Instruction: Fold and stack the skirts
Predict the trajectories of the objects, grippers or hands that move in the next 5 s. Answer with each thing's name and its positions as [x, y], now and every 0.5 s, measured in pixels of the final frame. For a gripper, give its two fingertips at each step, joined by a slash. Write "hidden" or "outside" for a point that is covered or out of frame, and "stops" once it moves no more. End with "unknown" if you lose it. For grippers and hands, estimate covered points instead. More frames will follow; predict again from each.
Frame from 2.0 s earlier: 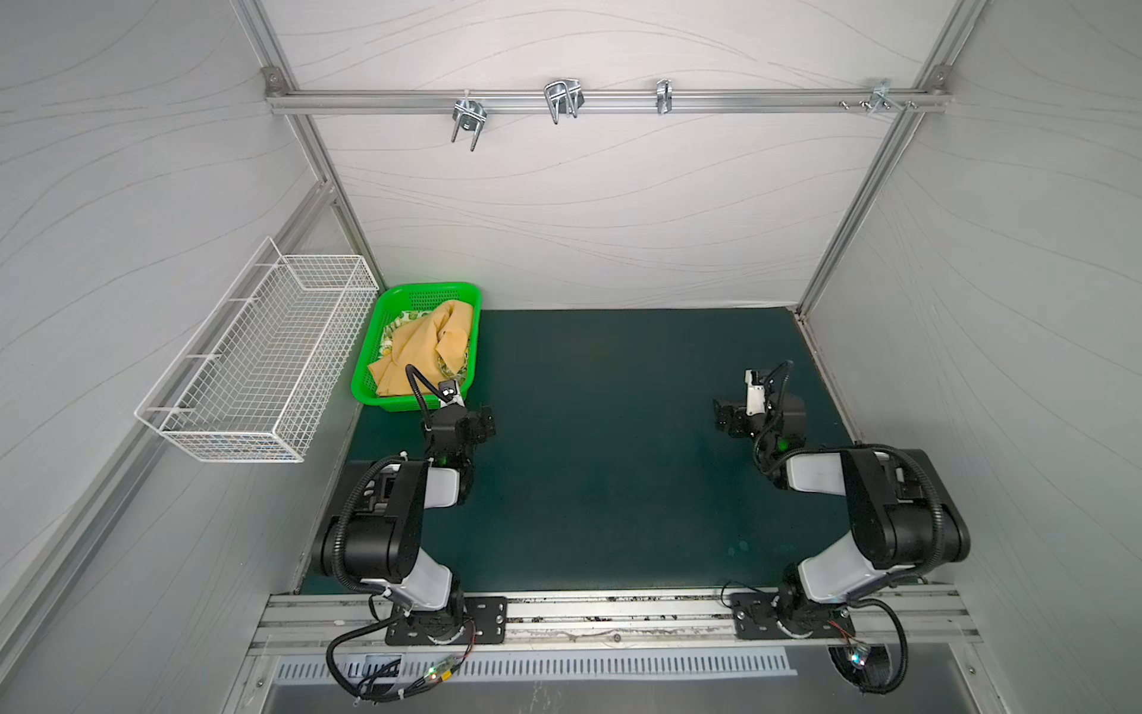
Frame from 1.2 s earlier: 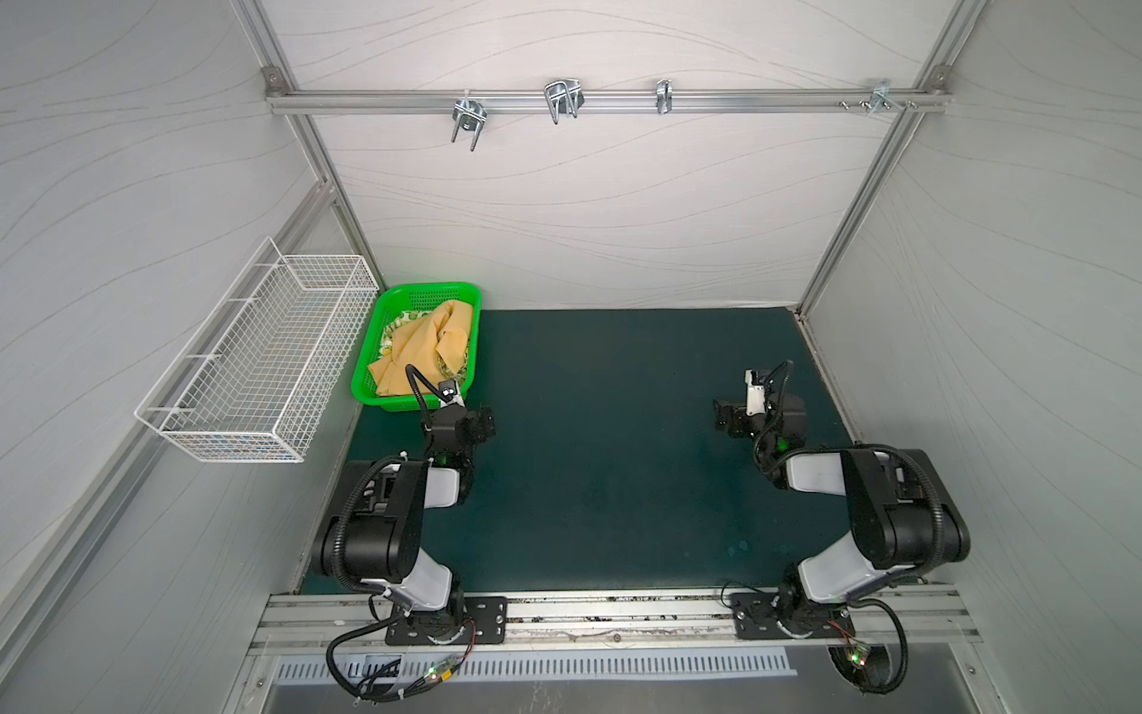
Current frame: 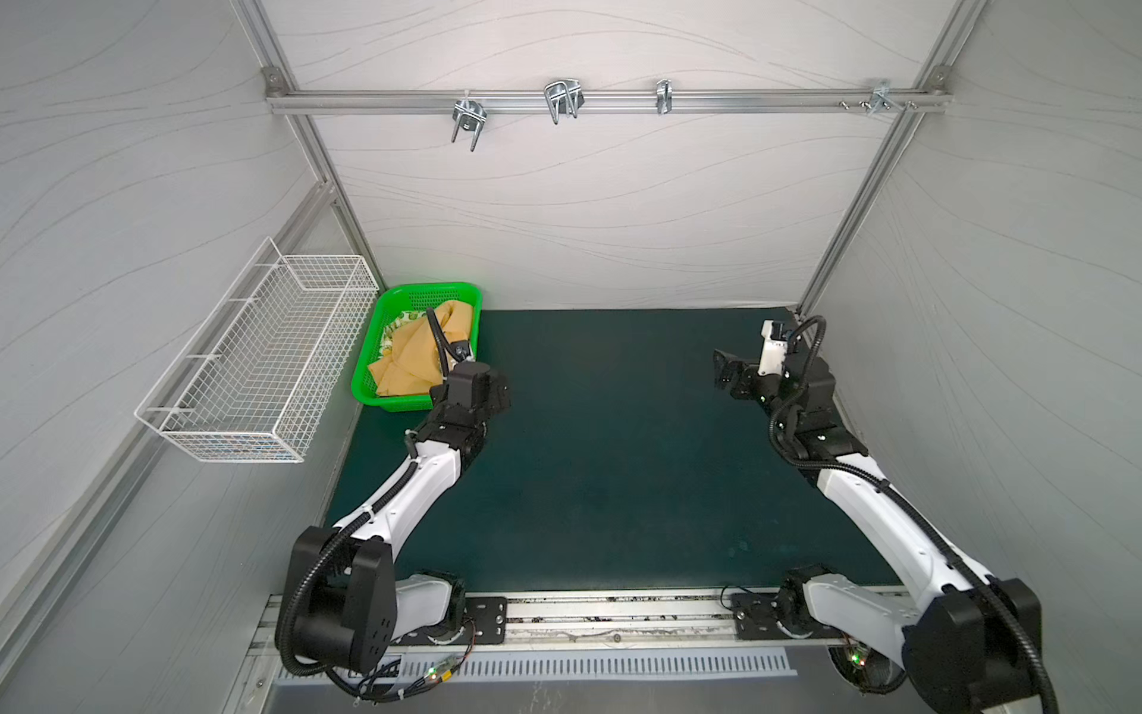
yellow skirt: [423, 350] [423, 350] [423, 350] [423, 350] [423, 350] [423, 352] [430, 351] [446, 350] [504, 358] [624, 402] [641, 419]
robot's left gripper: [447, 386]/[493, 379] [448, 343]/[489, 332] [433, 352]/[470, 338] [434, 353]/[461, 341] [447, 343]/[458, 339] [458, 342]/[458, 342] [461, 313]/[461, 313] [496, 289]/[496, 289] [587, 292]/[587, 292] [647, 349]/[647, 349] [712, 404]/[712, 404]
robot's right gripper: [719, 352]/[762, 355] [697, 348]/[734, 355] [688, 350]/[723, 355] [685, 355]/[719, 361] [683, 362]/[716, 369] [681, 363]/[715, 369] [679, 362]/[711, 367] [682, 355]/[715, 359] [703, 347]/[741, 352] [727, 346]/[769, 353] [768, 347]/[814, 364]

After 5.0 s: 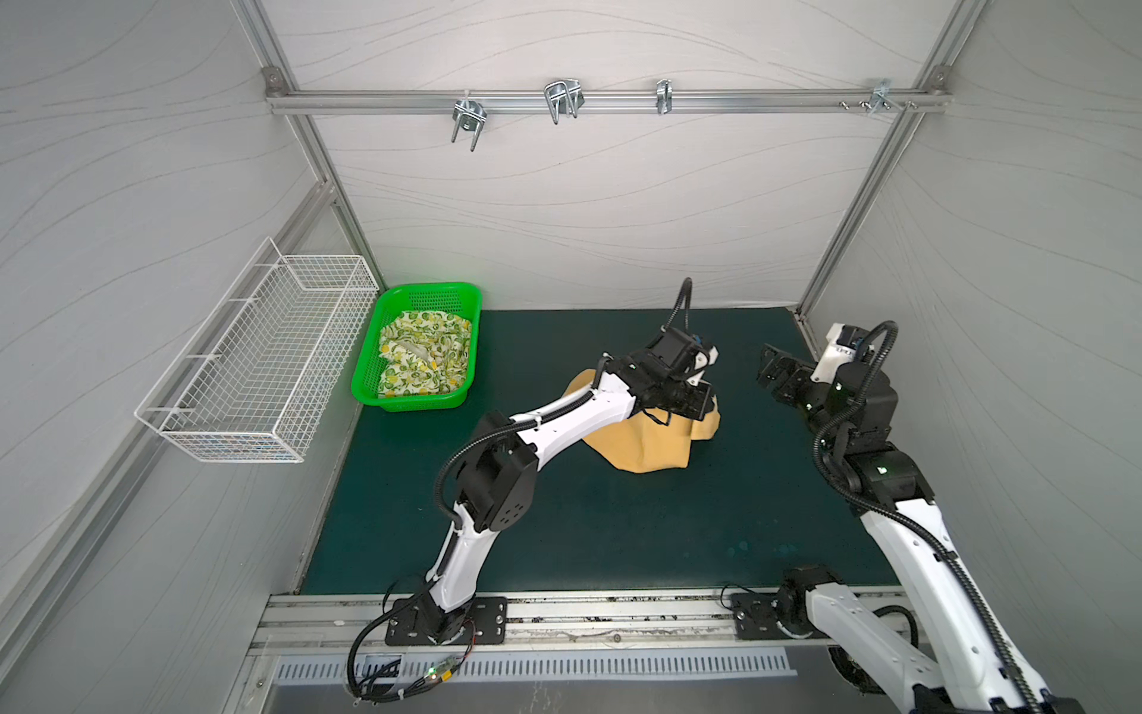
yellow skirt: [641, 419] [652, 434] [649, 436] [646, 436] [646, 436] [649, 436] [641, 430] [623, 425] [603, 423] stops
robot's left gripper: [712, 404]/[712, 404] [629, 395]/[668, 395] [539, 411]/[575, 396] [536, 428]/[565, 414] [547, 414]/[562, 407] [553, 409]/[553, 409] [560, 363]/[560, 363] [560, 351]/[560, 351] [556, 335]/[556, 335] stops
robot's right gripper: [768, 347]/[814, 364] [745, 358]/[788, 372] [643, 428]/[684, 415] [621, 472]/[658, 449] [619, 476]/[656, 452] [613, 484]/[649, 458] [594, 497]/[628, 467] [555, 504]/[588, 470] [545, 506]/[575, 472] [530, 500]/[557, 471] [548, 480]/[557, 472]

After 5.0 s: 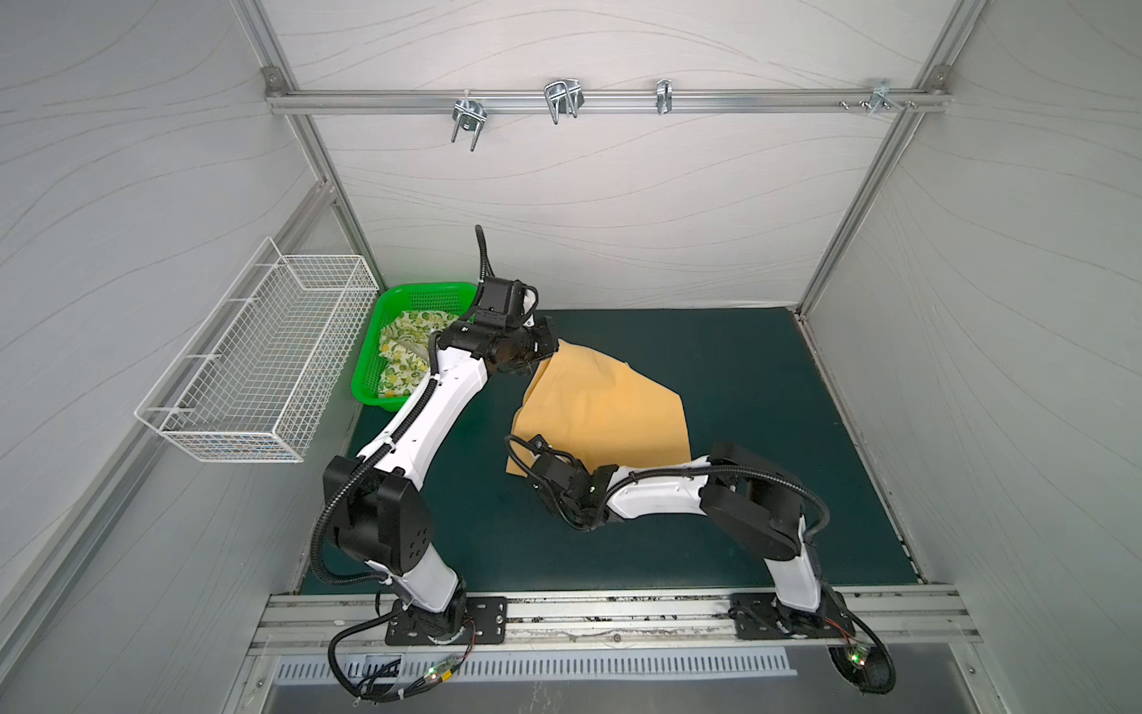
yellow skirt: [600, 421] [595, 424] [523, 438] [559, 430] [648, 439] [666, 441] stops
robot's left gripper: [556, 342]/[556, 342] [544, 344]/[544, 344] [490, 323]/[490, 323] [571, 299]/[571, 299] [656, 335]/[656, 335] [644, 349]/[676, 334] [569, 405]/[599, 383] [560, 423]/[590, 401] [563, 427]/[593, 406] [587, 438]/[621, 422] [607, 459]/[640, 450]
robot's right gripper: [548, 480]/[557, 472] [552, 482]/[552, 482] [508, 490]/[508, 490] [617, 415]/[617, 415] [700, 441]/[701, 442] [702, 434]/[731, 460] [627, 460]/[664, 452] [652, 465]/[658, 463] [697, 415]/[699, 416] [770, 438]/[780, 460] [736, 417]/[760, 444]

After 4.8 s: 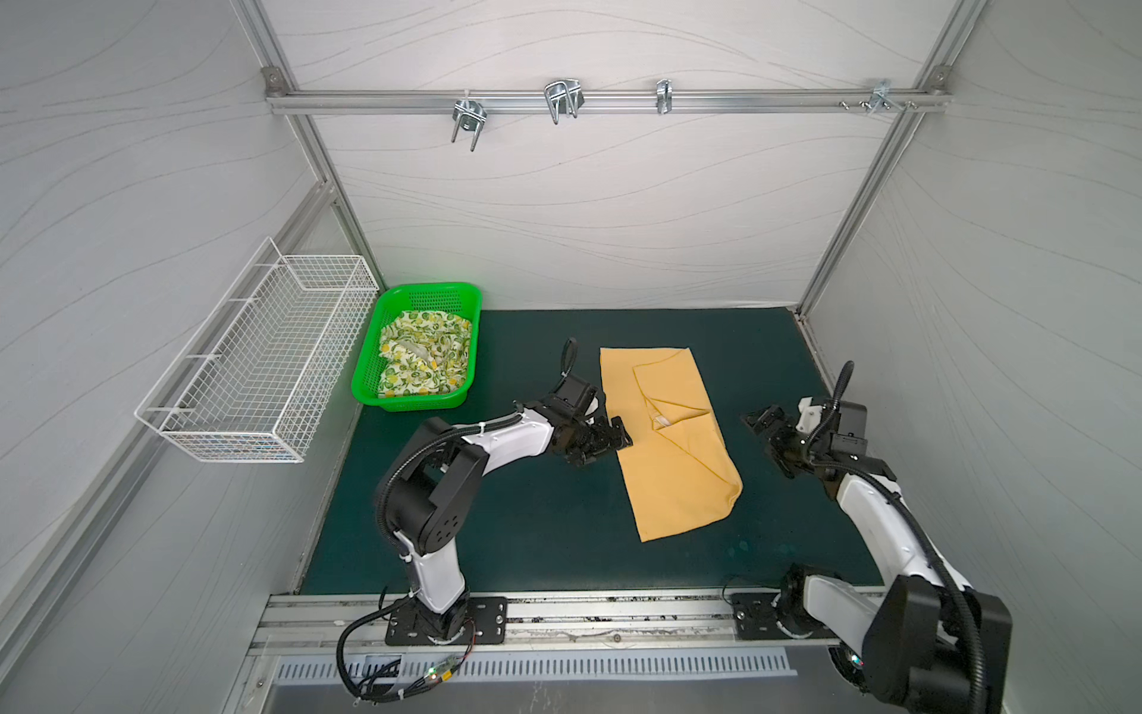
yellow skirt: [669, 443] [670, 443] [671, 443] [670, 442] [650, 430] [627, 425] [601, 430] [592, 432] [581, 426] [567, 422] [566, 421]
robot's left gripper: [599, 456]/[633, 443] [625, 458]/[643, 453] [633, 455]/[637, 454] [635, 455]/[635, 455] [599, 442]/[599, 442] [559, 414]/[559, 414] [527, 427]/[530, 425] [495, 449]/[525, 428] [500, 505]/[534, 477] [488, 514]/[520, 483] [468, 501]/[494, 469]
robot's right gripper: [746, 418]/[767, 447] [726, 414]/[752, 439] [696, 417]/[728, 429] [704, 430]/[708, 431] [719, 418]/[720, 418] [725, 469]/[735, 482] [705, 425]/[735, 447] [645, 445]/[683, 444] [626, 466]/[664, 462] [601, 460]/[637, 458] [602, 474]/[640, 468]

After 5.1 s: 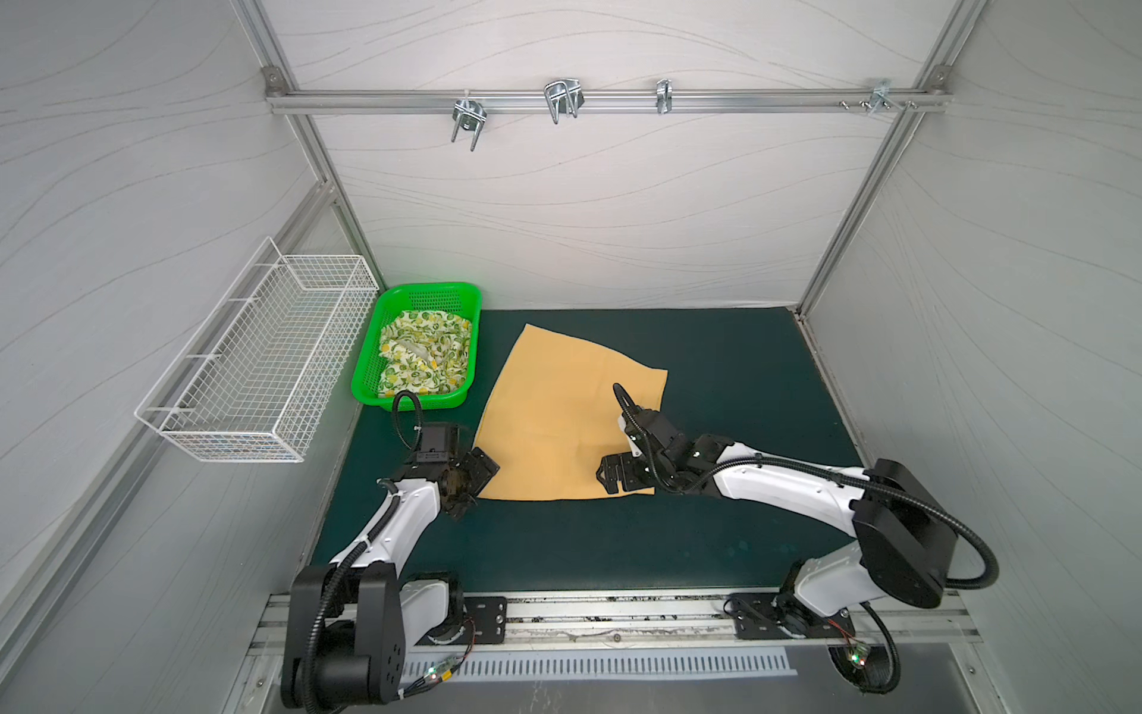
yellow skirt: [566, 421] [564, 421] [567, 413] [566, 411] [564, 409] [562, 405] [562, 400] [564, 427] [557, 449] stops
robot's left gripper: [467, 500]/[492, 469] [472, 485]/[475, 481] [471, 444]/[471, 444] [468, 427]/[468, 427] [462, 419]/[462, 419] [460, 416]/[460, 416] [460, 411]/[460, 411] [461, 410]/[462, 410] [461, 397]/[461, 397] [499, 382]/[499, 382] [513, 376]/[513, 375]
robot's right gripper: [600, 473]/[639, 466] [600, 472]/[639, 461] [587, 509]/[622, 480] [585, 521]/[611, 490] [591, 503]/[615, 478] [593, 495]/[604, 484] [602, 485]/[603, 483] [592, 516]/[593, 515] [592, 532]/[593, 531] [611, 505]/[612, 505] [617, 485]/[618, 485]

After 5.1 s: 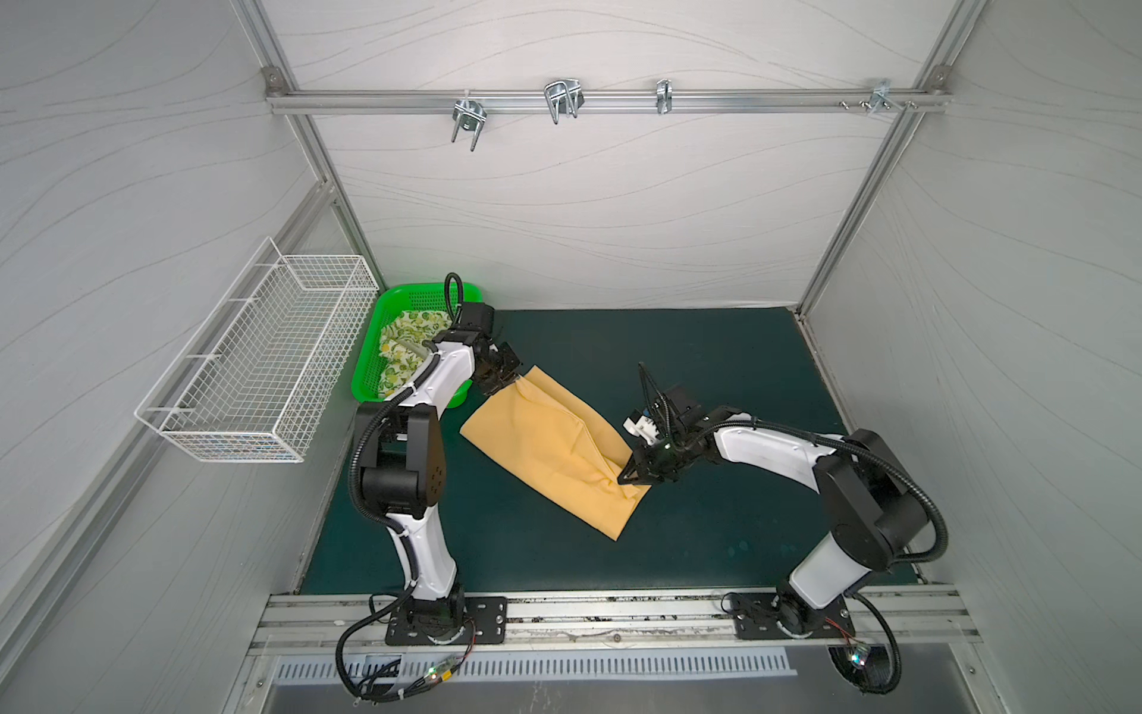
yellow skirt: [557, 450] [560, 443] [562, 443] [562, 443] [563, 442] [584, 438] [604, 434] [609, 438] [605, 438] stops
robot's left gripper: [517, 377]/[518, 377] [519, 372]/[533, 361] [513, 380]/[536, 362] [500, 409]/[533, 386] [483, 426]/[518, 404] [495, 438]/[529, 417] [541, 451]/[576, 432] [556, 452]/[593, 433] [534, 471]/[570, 452] [528, 471]/[563, 451] [535, 435]/[571, 414]
robot's right gripper: [620, 480]/[621, 481] [628, 471]/[630, 472] [632, 459]/[637, 461] [624, 443]/[656, 446] [619, 503]/[654, 504] [617, 460]/[647, 470] [642, 411]/[673, 423] [667, 399]/[701, 410] [650, 459]/[684, 465] [652, 457]/[685, 466] [672, 425]/[708, 433]

